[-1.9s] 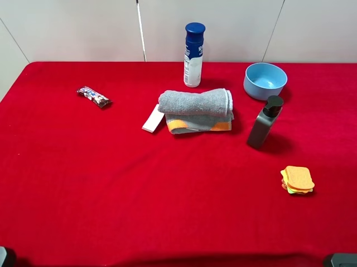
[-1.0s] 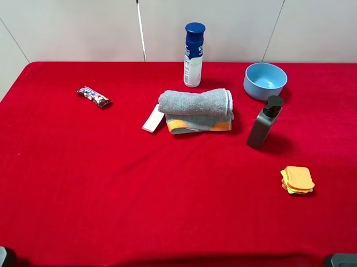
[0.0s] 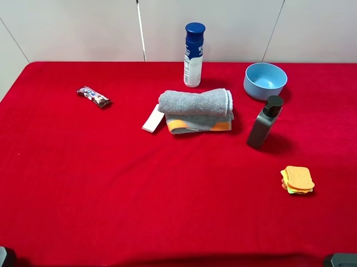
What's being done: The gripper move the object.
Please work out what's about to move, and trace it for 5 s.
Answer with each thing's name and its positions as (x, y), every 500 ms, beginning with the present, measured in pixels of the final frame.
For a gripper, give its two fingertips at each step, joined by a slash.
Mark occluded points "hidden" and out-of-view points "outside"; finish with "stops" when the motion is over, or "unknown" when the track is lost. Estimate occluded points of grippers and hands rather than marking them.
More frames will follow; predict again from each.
black robot gripper: outside outside outside outside outside outside (223, 97)/(231, 88) (264, 113)/(273, 102) (277, 127)/(291, 117) (277, 131)/(290, 120) (277, 136)/(289, 123)

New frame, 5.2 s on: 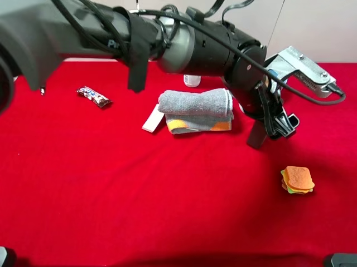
dark gray pump bottle: (264, 123) (264, 123) (264, 123) (265, 123) (265, 123) (266, 122) (267, 118) (266, 101) (243, 89) (203, 97) (157, 116)
black robot gripper: (277, 137)/(288, 123) (277, 140)/(288, 125) (278, 141)/(287, 126) (282, 139)/(282, 125) (285, 138)/(277, 123) (287, 138)/(275, 122) (289, 134)/(277, 117) (295, 116)/(279, 99) (277, 103)/(259, 85) (228, 111)/(215, 90) (175, 136)/(163, 110)

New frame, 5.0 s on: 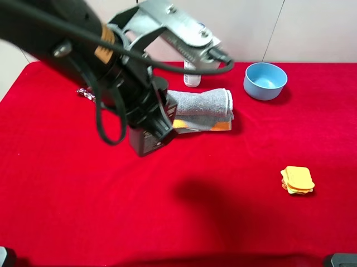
dark gray pump bottle: (153, 117) (125, 136) (117, 151) (114, 157) (111, 158) (110, 158) stops
black robot gripper: (171, 139)/(159, 111) (143, 161)/(129, 133) (129, 175)/(117, 147) (125, 180)/(113, 153) (122, 181)/(110, 154) (122, 181)/(109, 154) (122, 181)/(109, 154) (122, 181)/(113, 155) (123, 181)/(122, 157) (109, 179)/(111, 158) (86, 174)/(89, 158)

